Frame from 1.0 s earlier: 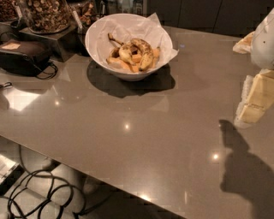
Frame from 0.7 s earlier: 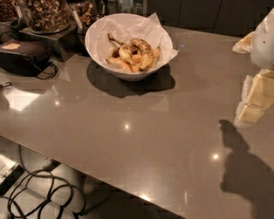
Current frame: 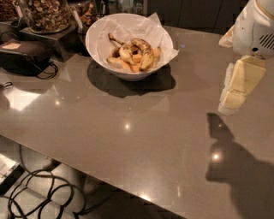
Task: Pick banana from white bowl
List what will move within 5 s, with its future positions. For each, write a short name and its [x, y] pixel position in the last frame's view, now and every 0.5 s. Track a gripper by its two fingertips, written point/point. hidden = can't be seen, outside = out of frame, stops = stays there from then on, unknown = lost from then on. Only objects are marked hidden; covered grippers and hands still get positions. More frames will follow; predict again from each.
robot gripper with yellow fingers: [224, 112]/[220, 44] [217, 104]/[212, 37] [203, 92]/[204, 30] [186, 78]/[195, 23] [169, 64]/[187, 16] [154, 60]/[175, 21] [144, 56]/[169, 33] [143, 54]/[167, 34] [141, 52]/[166, 34] [140, 52]/[163, 36] [139, 52]/[160, 39]

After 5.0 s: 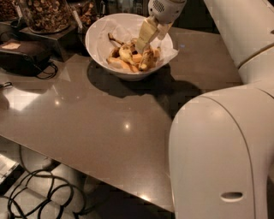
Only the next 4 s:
brown-spotted banana: [145, 52] [145, 52] [145, 52] [147, 52] [152, 50] [154, 48] [157, 46] [159, 49] [159, 62]
robot gripper with yellow fingers: [139, 52]/[160, 39] [138, 53]/[159, 41] [138, 55]/[157, 44] [140, 55]/[155, 47] [146, 51]/[156, 44] [148, 48]/[158, 42] [150, 46]/[159, 40] [152, 49]/[161, 43] [153, 63]/[162, 55]

